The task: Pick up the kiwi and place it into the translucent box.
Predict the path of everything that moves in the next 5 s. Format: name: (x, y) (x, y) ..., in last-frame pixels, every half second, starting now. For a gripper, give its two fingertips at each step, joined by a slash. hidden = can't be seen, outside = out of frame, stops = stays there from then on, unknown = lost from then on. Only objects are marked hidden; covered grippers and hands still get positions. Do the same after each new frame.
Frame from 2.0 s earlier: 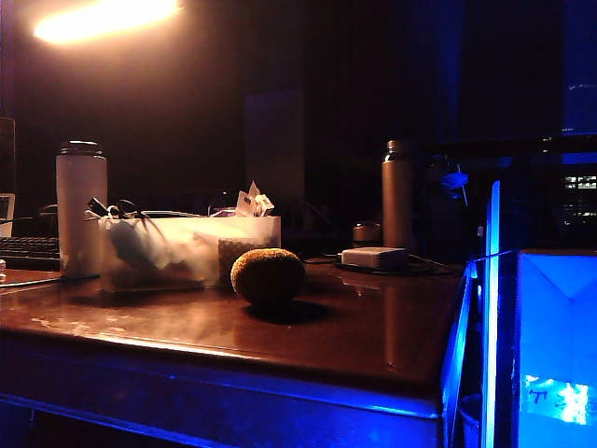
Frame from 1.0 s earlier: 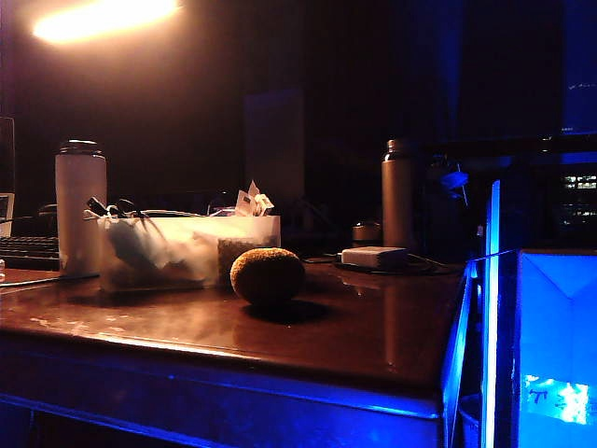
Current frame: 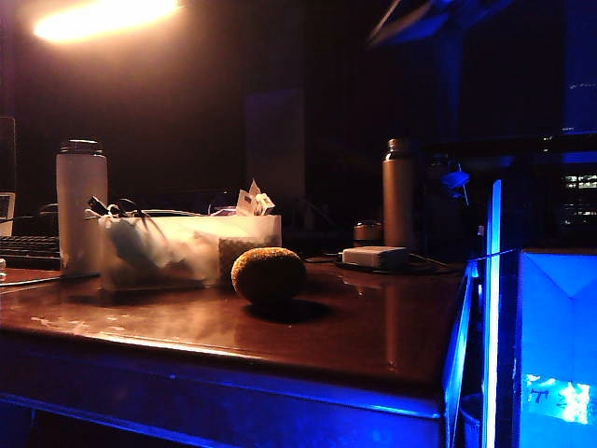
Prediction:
brown kiwi: (268, 276) (268, 276) (268, 276) (268, 276) (265, 276) (261, 274) (262, 270) (239, 160) (218, 165) (208, 207) (212, 211)
robot's right gripper: (370, 37)/(372, 38) (270, 162)/(272, 163) (286, 210)/(309, 201) (270, 232)/(287, 215) (247, 278)/(265, 252) (238, 290)/(258, 260) (239, 286)/(255, 265) (215, 168)/(239, 152) (190, 139)/(223, 127) (171, 180)/(213, 166) (229, 90)/(233, 89)

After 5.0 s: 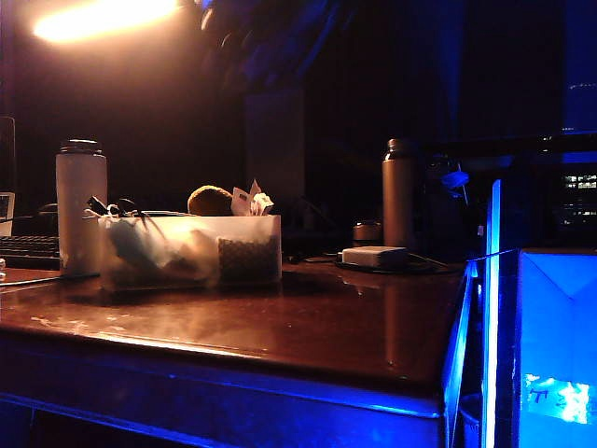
robot's right gripper: (229, 91)/(232, 90) outside outside outside outside outside outside outside outside outside outside

